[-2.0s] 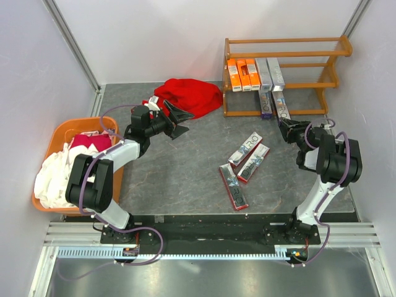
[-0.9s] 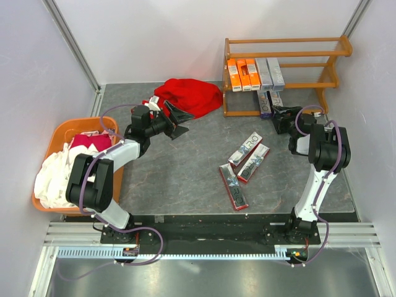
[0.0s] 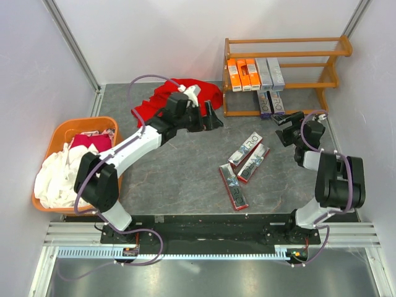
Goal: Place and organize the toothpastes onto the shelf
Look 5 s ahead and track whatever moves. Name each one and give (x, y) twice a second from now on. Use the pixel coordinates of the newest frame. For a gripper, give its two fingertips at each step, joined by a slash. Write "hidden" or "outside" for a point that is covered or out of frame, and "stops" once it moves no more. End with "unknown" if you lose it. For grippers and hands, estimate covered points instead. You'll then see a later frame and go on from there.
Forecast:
silver and red toothpaste box: (233, 187) (233, 187) (233, 187) (233, 187) (227, 181) (212, 154) (206, 144) (207, 139) (208, 140) (214, 141) (239, 132)
robot's left gripper: (206, 127)/(222, 124) (214, 159)/(232, 160) (218, 170)/(236, 172) (222, 169)/(237, 171) (221, 167)/(232, 168) (196, 142)/(202, 137) (191, 138)/(193, 132) (192, 135)/(193, 128) (192, 137)/(192, 126) (184, 132)/(190, 121) (177, 137)/(187, 127)
robot's right gripper: (273, 116)/(277, 131) (273, 123)/(280, 136) (271, 131)/(279, 143) (269, 132)/(278, 145) (263, 137)/(272, 148) (241, 138)/(253, 146) (218, 149)/(233, 150) (215, 147)/(228, 146) (216, 148)/(223, 147) (221, 147)/(227, 148) (247, 138)/(250, 142)

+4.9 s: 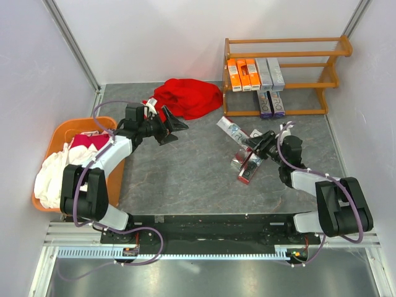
silver and purple toothpaste box: (264, 102) (264, 102) (264, 102) (264, 102) (264, 102) (263, 102) (258, 102) (251, 102) stops
silver and purple toothpaste box: (276, 101) (276, 101) (276, 101) (276, 101) (276, 101) (275, 101) (269, 102) (262, 102) stops
silver and red toothpaste box: (236, 133) (263, 121) (285, 113) (291, 107) (293, 101) (286, 99) (279, 100) (272, 101) stops
robot's left gripper: (178, 137)/(187, 127) (177, 138)/(187, 129) (177, 140)/(187, 130) (177, 141)/(187, 131) (177, 141)/(187, 131) (177, 142)/(187, 132) (177, 143)/(187, 133) (177, 145)/(187, 135) (178, 145)/(189, 135) (192, 141)/(207, 136) (213, 139)/(231, 141)
robot's right gripper: (243, 141)/(246, 144) (273, 129)/(273, 135) (289, 122)/(288, 127) (295, 115)/(294, 120) (297, 107)/(296, 113) (288, 104)/(287, 110) (280, 106)/(280, 112) (272, 103)/(271, 114) (270, 111)/(270, 124) (270, 122)/(273, 136) (272, 127)/(281, 138)

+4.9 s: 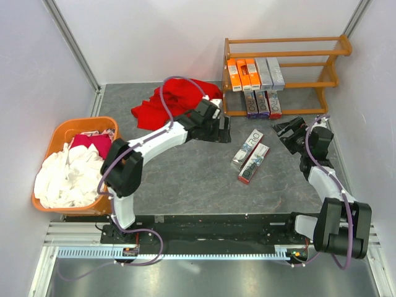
silver and red toothpaste box: (247, 149) (247, 149) (249, 147) (249, 147) (241, 149) (217, 137) (197, 132) (197, 128) (197, 126) (198, 125) (211, 122)
robot's left gripper: (212, 139)/(230, 141) (229, 143)/(247, 149) (237, 143)/(255, 149) (244, 142)/(259, 148) (238, 147)/(248, 151) (215, 138)/(225, 138) (197, 134)/(200, 127) (199, 131)/(199, 123) (200, 128)/(199, 120) (200, 129)/(198, 121) (201, 131)/(198, 117)
robot's right gripper: (272, 126)/(281, 138) (270, 133)/(280, 145) (269, 135)/(280, 147) (269, 136)/(279, 147) (268, 136)/(278, 147) (256, 138)/(267, 148) (221, 139)/(237, 142) (195, 149)/(214, 146) (191, 144)/(208, 141) (196, 142)/(204, 140) (207, 135)/(215, 135)

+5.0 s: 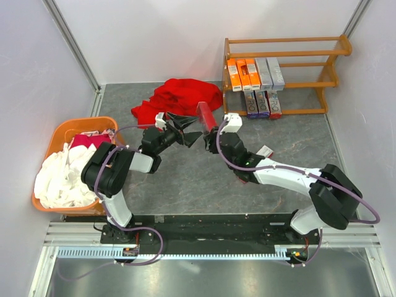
silver and red toothpaste box: (208, 122) (234, 126) (259, 120) (276, 121) (289, 120) (292, 112) (290, 105) (287, 101) stops
robot's left gripper: (201, 131)/(198, 117) (198, 131)/(198, 117) (197, 132)/(198, 119) (197, 133)/(198, 119) (198, 133)/(199, 119) (199, 133)/(200, 120) (199, 135)/(201, 121) (200, 135)/(202, 122) (200, 135)/(202, 121) (199, 136)/(203, 123) (202, 127)/(212, 119)
robot's right gripper: (205, 136)/(213, 136) (231, 132)/(236, 135) (258, 130)/(260, 135) (279, 130)/(279, 135) (287, 127)/(285, 133) (292, 119)/(290, 125) (287, 109)/(286, 115) (283, 106)/(282, 111) (282, 105)/(279, 118) (280, 111)/(279, 125) (277, 113)/(281, 127)

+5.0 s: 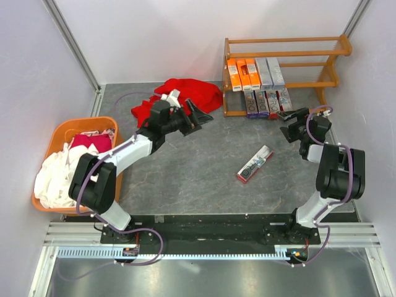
silver and red toothpaste box: (255, 164) (255, 164) (255, 164) (255, 164) (255, 164) (245, 156) (223, 147) (208, 139) (210, 134) stops
robot's left gripper: (202, 127)/(212, 119) (225, 130)/(243, 133) (250, 147)/(266, 160) (251, 156)/(266, 169) (254, 160)/(262, 167) (244, 152)/(252, 158) (218, 132)/(226, 131) (208, 139)/(212, 133) (211, 135)/(214, 128) (211, 135)/(213, 128) (207, 134)/(210, 125)
robot's right gripper: (277, 113)/(281, 127) (279, 114)/(289, 126) (280, 121)/(292, 133) (282, 124)/(294, 136) (281, 125)/(294, 138) (282, 123)/(294, 135) (267, 121)/(282, 131) (221, 132)/(240, 135) (202, 146)/(222, 146) (200, 148)/(214, 147) (202, 148)/(212, 147)

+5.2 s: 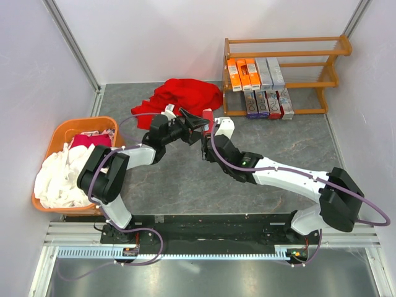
silver and red toothpaste box: (207, 131) (230, 126) (259, 122) (283, 116) (291, 110) (298, 100) (298, 99) (298, 101) stops
robot's left gripper: (205, 133)/(209, 121) (198, 130)/(204, 119) (195, 131)/(202, 120) (194, 131)/(201, 120) (194, 132)/(202, 121) (196, 133)/(203, 123) (197, 135)/(204, 124) (197, 135)/(204, 124) (197, 134)/(205, 124) (195, 135)/(204, 125) (182, 125)/(195, 118)
robot's right gripper: (203, 147)/(213, 147) (225, 139)/(234, 141) (256, 131)/(260, 136) (286, 123)/(286, 129) (293, 117)/(291, 123) (300, 105)/(298, 111) (300, 102)/(298, 109) (298, 104)/(297, 114) (301, 107)/(302, 122) (297, 106)/(301, 121) (263, 104)/(277, 114)

